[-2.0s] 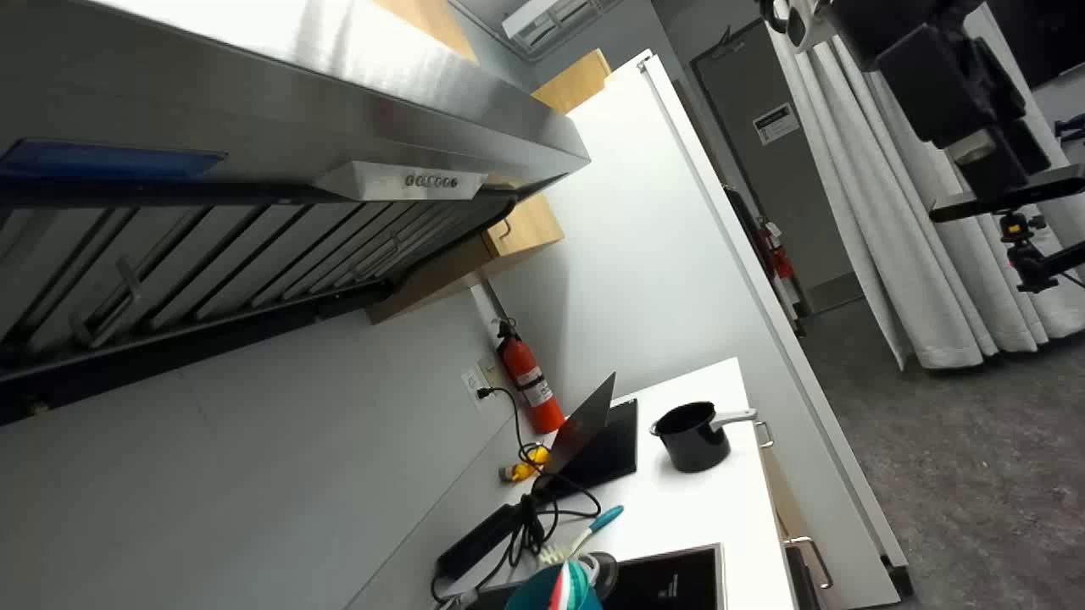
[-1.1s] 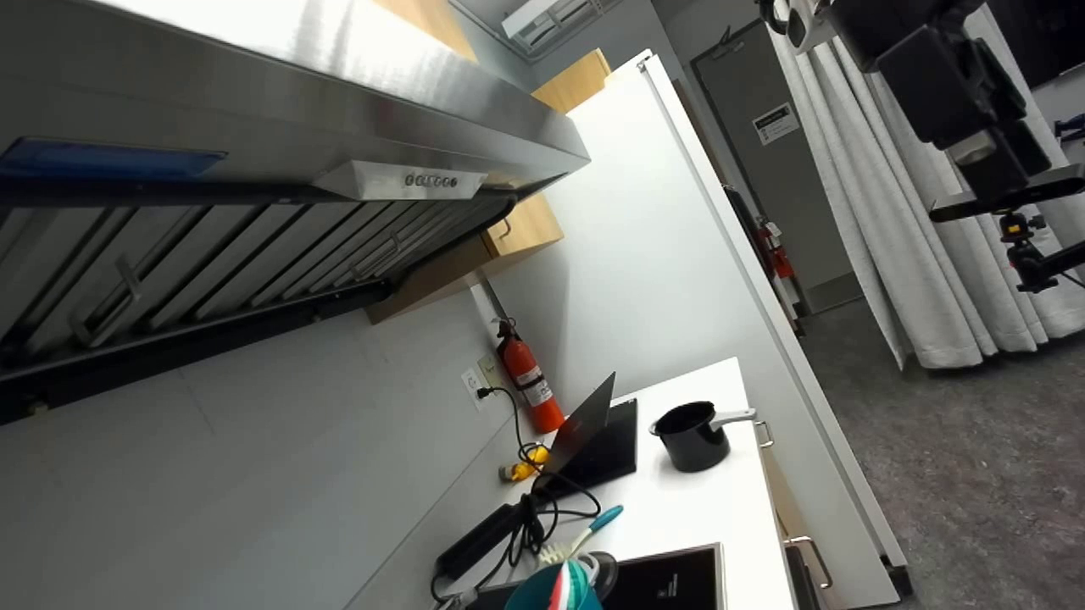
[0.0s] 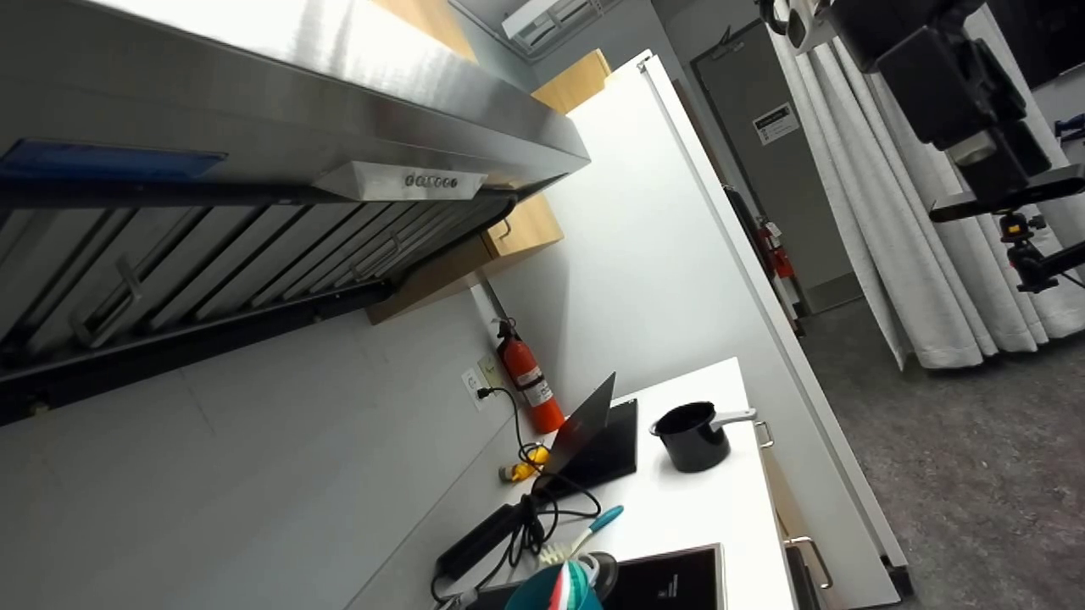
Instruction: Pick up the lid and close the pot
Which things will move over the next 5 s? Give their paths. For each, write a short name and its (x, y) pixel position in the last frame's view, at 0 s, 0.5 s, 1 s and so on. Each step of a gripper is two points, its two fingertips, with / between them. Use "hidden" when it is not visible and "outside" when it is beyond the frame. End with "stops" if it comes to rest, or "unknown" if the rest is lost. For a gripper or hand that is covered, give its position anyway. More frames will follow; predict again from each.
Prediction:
gripper: (1026, 173)/(1002, 193) (1022, 181)/(1002, 202) (949, 245)/(935, 278) (867, 321)/(848, 362) (771, 371)/(744, 414) (738, 383)/(708, 426) (745, 391)/(715, 434) (689, 416)/(649, 455) (635, 429)/(590, 463) (605, 428)/(559, 458) (604, 454)/(559, 486)

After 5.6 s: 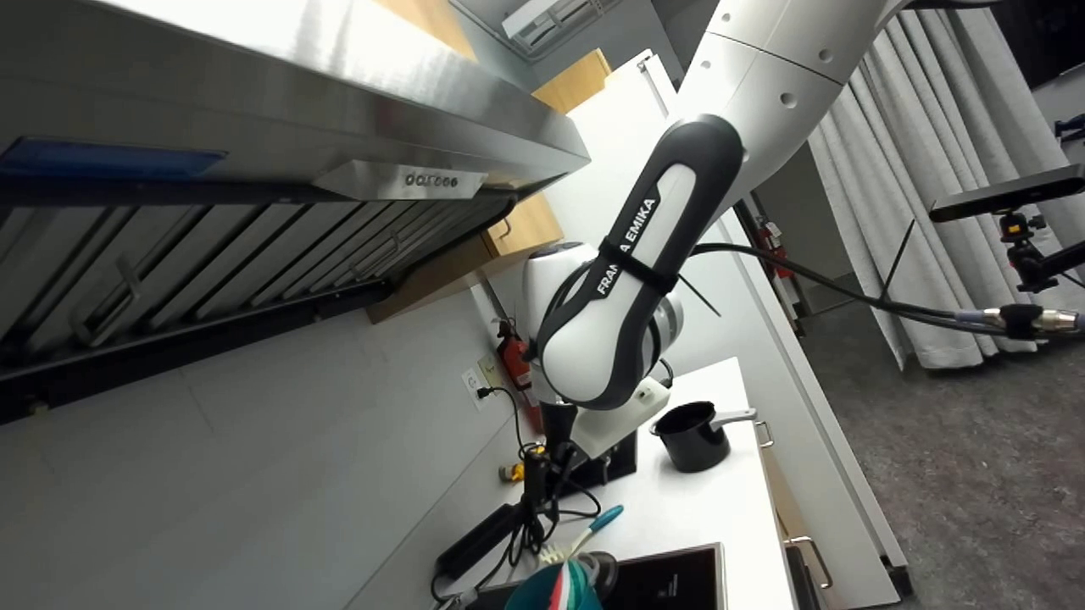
gripper: (599, 482)/(555, 517) (607, 497)/(566, 533) (615, 505)/(575, 543) (620, 519)/(581, 559) (604, 531)/(567, 575) (592, 538)/(560, 576) (594, 539)/(554, 582) (594, 545)/(550, 585) (594, 563)/(542, 597) (586, 576)/(548, 597) (574, 584)/(562, 591)

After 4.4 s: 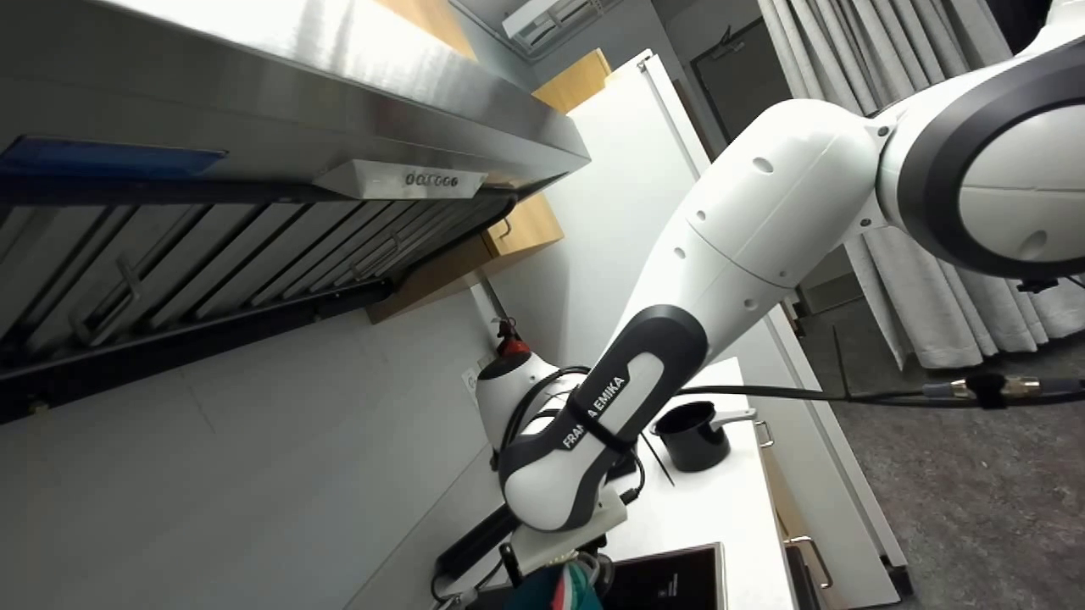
glass pot lid: (585, 578) (571, 570) (575, 528) (566, 461) (579, 422) (606, 399) (633, 386) (644, 378) (656, 376) (663, 379) (668, 381)
gripper: (590, 573)/(545, 598) (575, 584)/(561, 592) (585, 511)/(575, 517) (571, 447)/(562, 452) (578, 418)/(570, 423) (611, 390)/(602, 395) (637, 378)/(628, 382) (648, 373)/(638, 377) (661, 371)/(651, 374) (668, 373)/(658, 375) (672, 376)/(662, 378)

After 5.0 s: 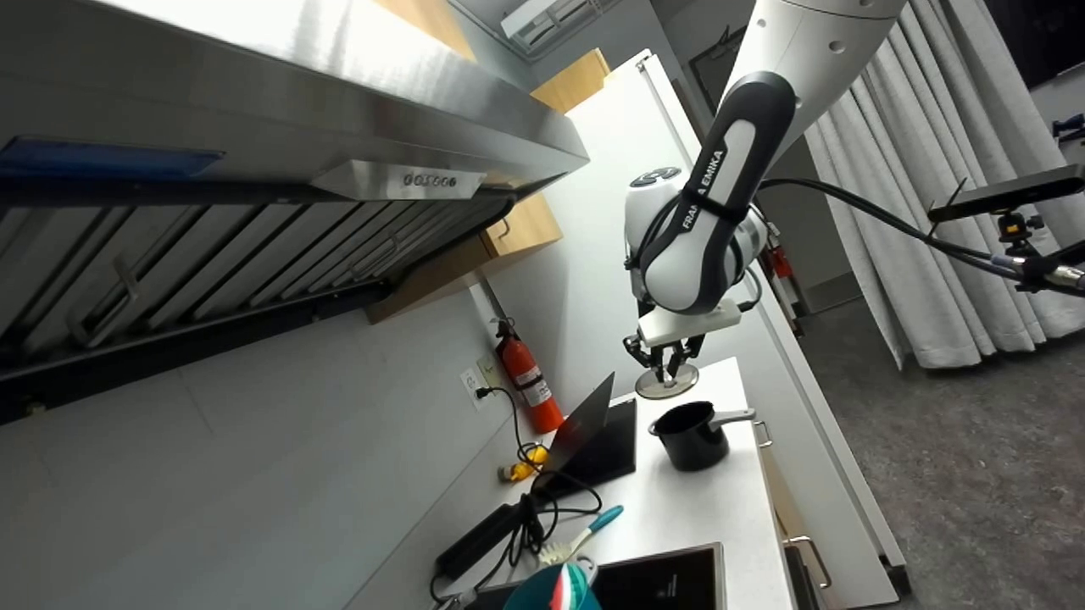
glass pot lid: (668, 381) (666, 381) (665, 381) (675, 381) (685, 395) (682, 401) (681, 403) (682, 410) stops
gripper: (672, 376)/(662, 378) (671, 377)/(660, 379) (671, 377)/(660, 380) (679, 375)/(668, 377) (691, 389)/(680, 392) (687, 396)/(677, 399) (686, 397)/(676, 400) (684, 402)/(674, 405) (690, 401)/(668, 410) (698, 391)/(655, 408) (697, 388)/(654, 409)

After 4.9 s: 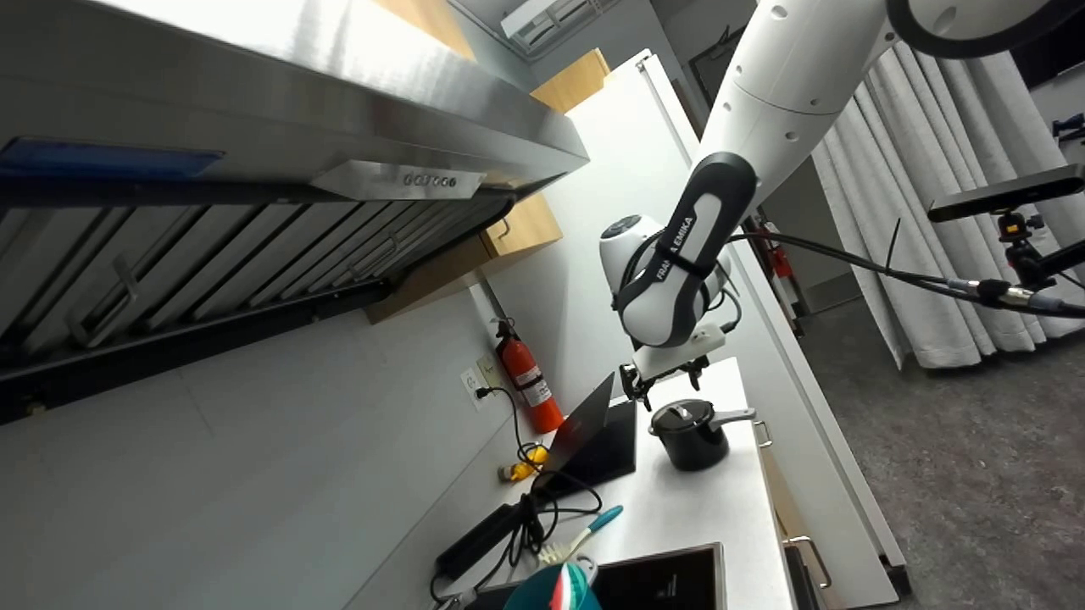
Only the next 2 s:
gripper: (695, 388)/(652, 407) (721, 389)/(679, 416) (774, 380)/(735, 416) (840, 370)/(803, 412) (843, 371)/(806, 414)

